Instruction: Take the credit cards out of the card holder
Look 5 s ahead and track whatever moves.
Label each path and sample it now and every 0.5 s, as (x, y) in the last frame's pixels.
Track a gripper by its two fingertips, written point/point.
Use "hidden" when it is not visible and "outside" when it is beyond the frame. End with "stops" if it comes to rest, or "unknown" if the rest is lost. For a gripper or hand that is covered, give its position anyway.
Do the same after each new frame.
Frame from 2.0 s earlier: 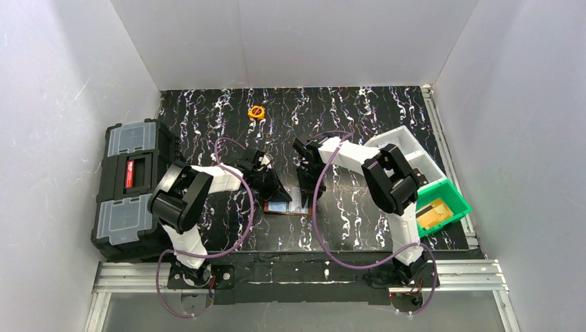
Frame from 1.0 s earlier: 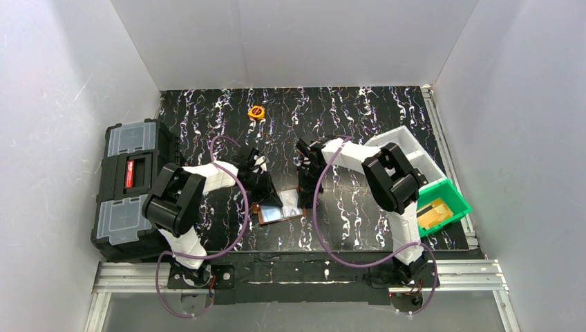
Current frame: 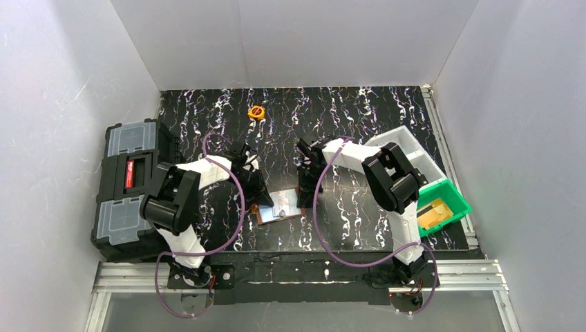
white credit card: (280, 205) (275, 202) (275, 195) (280, 176) (286, 166) (289, 166) (312, 162) (350, 157) (391, 151) hidden hidden
robot's left gripper: (273, 205)/(273, 205) (267, 201)/(267, 201) (266, 196)/(266, 196) (275, 175)/(275, 175) (279, 165)/(279, 165) (278, 171)/(279, 169) (269, 182)/(282, 170) (277, 186)/(293, 176) (278, 190)/(294, 181) (276, 191)/(293, 182) (269, 197)/(288, 188)
robot's right gripper: (299, 206)/(300, 206) (296, 203)/(301, 205) (287, 181)/(308, 186) (286, 176)/(301, 187) (286, 161)/(290, 171) (288, 167)/(288, 167) (305, 171)/(305, 171) (363, 148)/(363, 148) (394, 147)/(394, 147) (383, 134)/(402, 147) (336, 153)/(357, 162)

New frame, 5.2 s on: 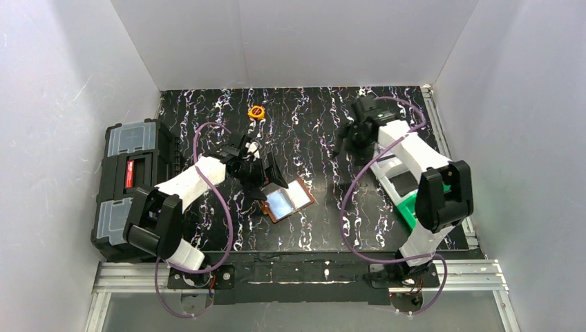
robot's left gripper: (268, 198)/(288, 188) (262, 207)/(281, 196) (262, 208)/(272, 202) (265, 202)/(269, 200) (263, 196)/(275, 194) (283, 202)/(296, 206) (283, 207)/(295, 211) (285, 206)/(298, 210) (287, 208)/(297, 211) (290, 209)/(290, 209) (288, 208)/(288, 208)
robot's right gripper: (333, 156)/(353, 164) (302, 181)/(318, 183) (297, 195)/(305, 195) (299, 207)/(305, 207) (297, 196)/(311, 199) (320, 189)/(333, 195) (319, 190)/(332, 196) (319, 190)/(332, 196) (319, 190)/(331, 196) (316, 192)/(329, 198) (301, 195)/(309, 199)

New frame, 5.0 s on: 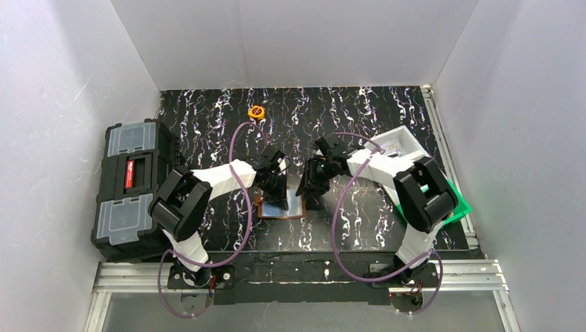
robot's left gripper: (288, 208)/(288, 208) (289, 208)/(289, 208) (282, 205)/(289, 205) (266, 203)/(267, 203) (265, 206)/(265, 206) (268, 205)/(268, 205) (269, 206)/(269, 206) (268, 206)/(268, 206) (272, 194)/(274, 194) (274, 204)/(282, 204) (275, 204)/(284, 206)
robot's right gripper: (296, 194)/(303, 197) (294, 197)/(298, 198) (296, 198)/(296, 198) (293, 192)/(293, 192) (286, 188)/(290, 189) (296, 199)/(299, 200) (293, 203)/(295, 203) (289, 203)/(291, 203) (284, 204)/(286, 204) (284, 203)/(286, 204) (310, 190)/(313, 191)

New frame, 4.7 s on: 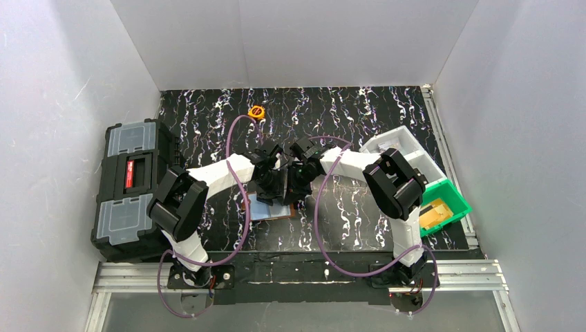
robot's left gripper: (274, 204)/(283, 204) (276, 204)/(284, 207) (280, 206)/(280, 206) (279, 205)/(279, 205) (279, 205)/(279, 205) (276, 205)/(276, 205) (269, 206)/(269, 206) (261, 202)/(261, 202) (279, 190)/(282, 190) (281, 198)/(281, 198) (268, 201)/(268, 201)
robot's right gripper: (285, 203)/(287, 203) (311, 190)/(314, 191) (311, 192)/(313, 194) (293, 201)/(295, 202) (286, 205)/(289, 205) stops

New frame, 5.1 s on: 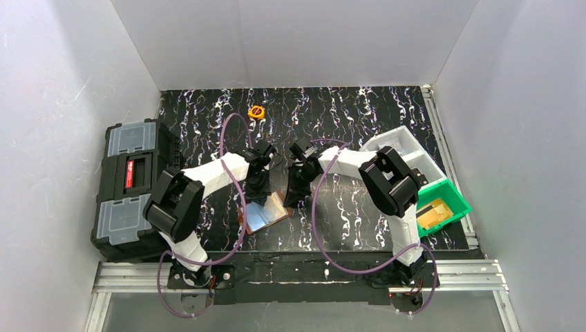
brown card holder: (266, 212) (266, 213) (266, 213) (265, 214) (265, 215) (265, 215) (265, 215) (266, 214) (271, 210) (280, 200) (285, 194)
robot's left gripper: (263, 204)/(263, 204) (257, 209)/(257, 209) (259, 209)/(259, 209) (259, 210)/(259, 210) (249, 211)/(249, 211) (252, 219)/(252, 219) (251, 225)/(251, 225) (251, 225)/(251, 225) (261, 215)/(261, 215) (269, 200)/(269, 200) (269, 200)/(269, 200)
robot's right gripper: (285, 206)/(285, 206) (285, 205)/(286, 205) (284, 197)/(287, 198) (277, 206)/(280, 206) (278, 206)/(279, 207) (278, 206)/(280, 207) (280, 207)/(282, 207) (283, 207)/(285, 207) (288, 203)/(293, 203) (289, 192)/(297, 192) (294, 186)/(298, 185)

